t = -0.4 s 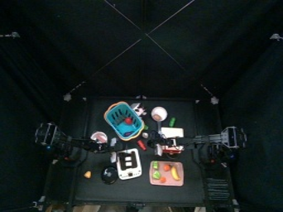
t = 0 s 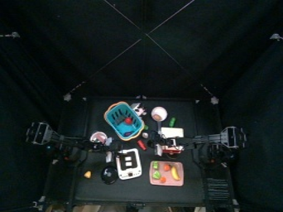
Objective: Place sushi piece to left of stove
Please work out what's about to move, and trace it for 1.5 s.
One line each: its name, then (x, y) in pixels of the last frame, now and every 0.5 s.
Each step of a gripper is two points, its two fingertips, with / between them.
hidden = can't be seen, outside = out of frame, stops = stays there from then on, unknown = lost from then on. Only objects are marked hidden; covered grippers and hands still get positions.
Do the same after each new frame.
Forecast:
sushi piece: (119, 151) (111, 153) stops
robot's left gripper: (124, 149)/(124, 155) (112, 151)/(111, 157) stops

